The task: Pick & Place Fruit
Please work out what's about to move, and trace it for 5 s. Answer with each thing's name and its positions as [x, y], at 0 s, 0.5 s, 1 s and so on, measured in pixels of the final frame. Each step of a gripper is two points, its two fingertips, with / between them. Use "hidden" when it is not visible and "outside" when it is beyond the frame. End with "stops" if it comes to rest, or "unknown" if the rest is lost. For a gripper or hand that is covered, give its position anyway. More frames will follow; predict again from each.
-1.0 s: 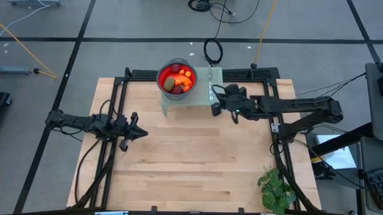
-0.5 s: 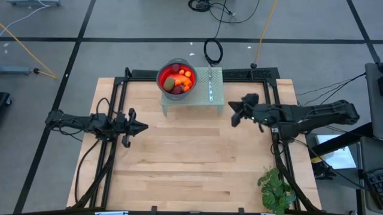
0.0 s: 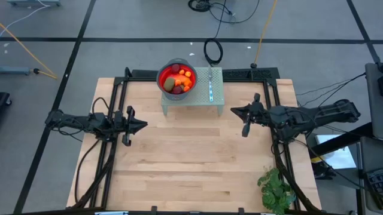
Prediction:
robot's right gripper: [231, 108]/[231, 108] [233, 120]/[233, 120] [233, 123]/[233, 123] [245, 118]/[245, 118] [244, 120]/[244, 120] [242, 124]/[242, 124] [241, 127]/[241, 127] stops

